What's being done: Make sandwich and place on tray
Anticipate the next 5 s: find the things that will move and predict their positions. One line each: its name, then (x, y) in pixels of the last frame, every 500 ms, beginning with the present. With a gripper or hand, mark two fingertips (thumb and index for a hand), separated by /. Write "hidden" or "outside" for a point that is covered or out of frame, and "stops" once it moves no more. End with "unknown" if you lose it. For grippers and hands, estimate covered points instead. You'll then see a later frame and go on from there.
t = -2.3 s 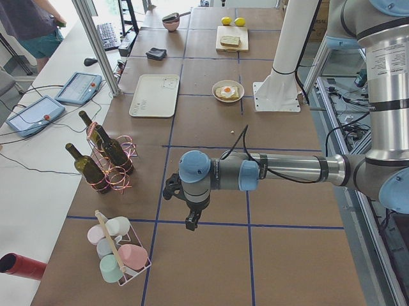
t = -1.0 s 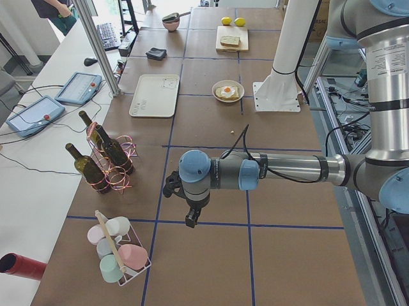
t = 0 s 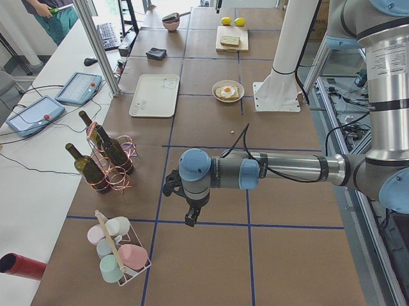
plain bread slice: (230, 41) (230, 41) (230, 41) (230, 41) (230, 41) (231, 42) (231, 42) (231, 43) (230, 58) (228, 74) (227, 87)
hand on the left: (52, 9)/(51, 15) (38, 15)/(37, 21) (24, 21)/(22, 27) (10, 27)/(8, 34) (16, 28)/(14, 33) (22, 28)/(20, 33) (28, 28)/(26, 32) (36, 20)/(34, 25) outside outside outside
hand on the right: outside outside outside (56, 6)/(59, 8) (56, 4)/(60, 6) (57, 3)/(60, 4) (58, 1)/(61, 3) outside outside outside (98, 8)/(102, 11)
robot's right gripper: (219, 19)/(219, 16) (222, 31)/(222, 29) (225, 40)/(224, 37) (228, 40)/(227, 38) (229, 41)/(228, 39) (229, 41)/(229, 40) (230, 41)/(230, 40) (230, 40)/(230, 40) (222, 46)/(222, 47) (220, 67)/(220, 67) (225, 82)/(225, 82)

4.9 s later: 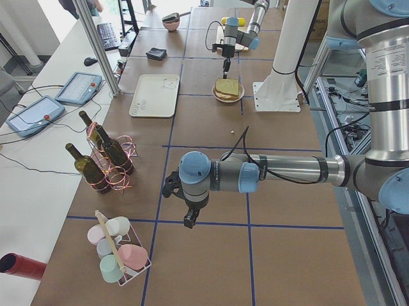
robot's left gripper: (193, 223)/(203, 201) (193, 222)/(203, 201) (193, 223)/(203, 201) (192, 220)/(202, 199) (179, 208)/(193, 189) (159, 183)/(178, 170) (169, 147)/(185, 133) (188, 123)/(199, 108) (203, 112)/(208, 98) (217, 107)/(218, 99) (223, 105)/(223, 99)
robot's right gripper: (225, 81)/(225, 81) (225, 84)/(225, 84) (223, 82)/(222, 82) (212, 75)/(211, 73) (198, 56)/(197, 52) (203, 31)/(201, 24) (216, 10)/(213, 4) (224, 6)/(222, 1) stops

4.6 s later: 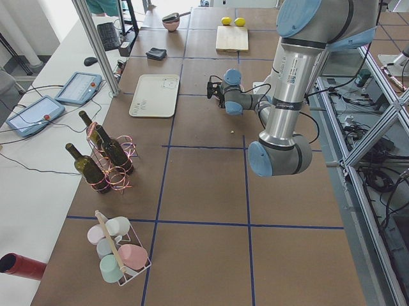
plain bread slice: hidden hidden (226, 88) (222, 87) (217, 85) (205, 80) (183, 75) (167, 82) (152, 89) stops
round white plate: (228, 91) (228, 91) (228, 91) (223, 89) (219, 87) (207, 82) (185, 78) (169, 85) (155, 92) stops
bread slice with fried egg: hidden hidden (227, 92) (223, 90) (218, 88) (206, 84) (184, 79) (168, 86) (154, 93) stops
robot's left gripper: (220, 107)/(220, 100) (225, 105)/(225, 99) (227, 105)/(227, 101) (228, 103)/(228, 102) (226, 101)/(226, 100) (210, 94)/(210, 93) (181, 87)/(181, 86) (159, 94)/(159, 94) (155, 103)/(155, 102) (150, 101)/(151, 95) (150, 100)/(154, 89)

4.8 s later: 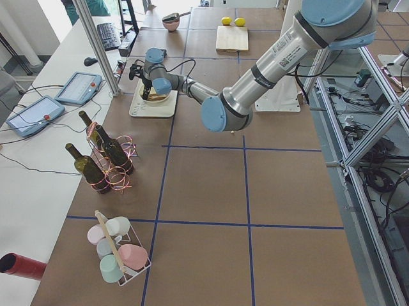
hand on the left: outside outside (41, 17)/(40, 22) (37, 18)/(35, 24) (29, 21)/(28, 28) (21, 24)/(20, 31) (21, 20)/(21, 27) (23, 13)/(24, 21) (23, 8)/(26, 15) (12, 8)/(15, 14) (8, 6)/(11, 13)
hand on the right: outside outside outside outside outside outside outside outside (28, 5)/(33, 7) (56, 36)/(65, 34) (64, 36)/(71, 36)
robot's left gripper: (146, 99)/(148, 90) (160, 103)/(166, 91) (162, 133)/(172, 120) (176, 195)/(185, 176) (198, 225)/(204, 202) (202, 229)/(207, 206) (203, 231)/(208, 207) (204, 232)/(208, 208) stops

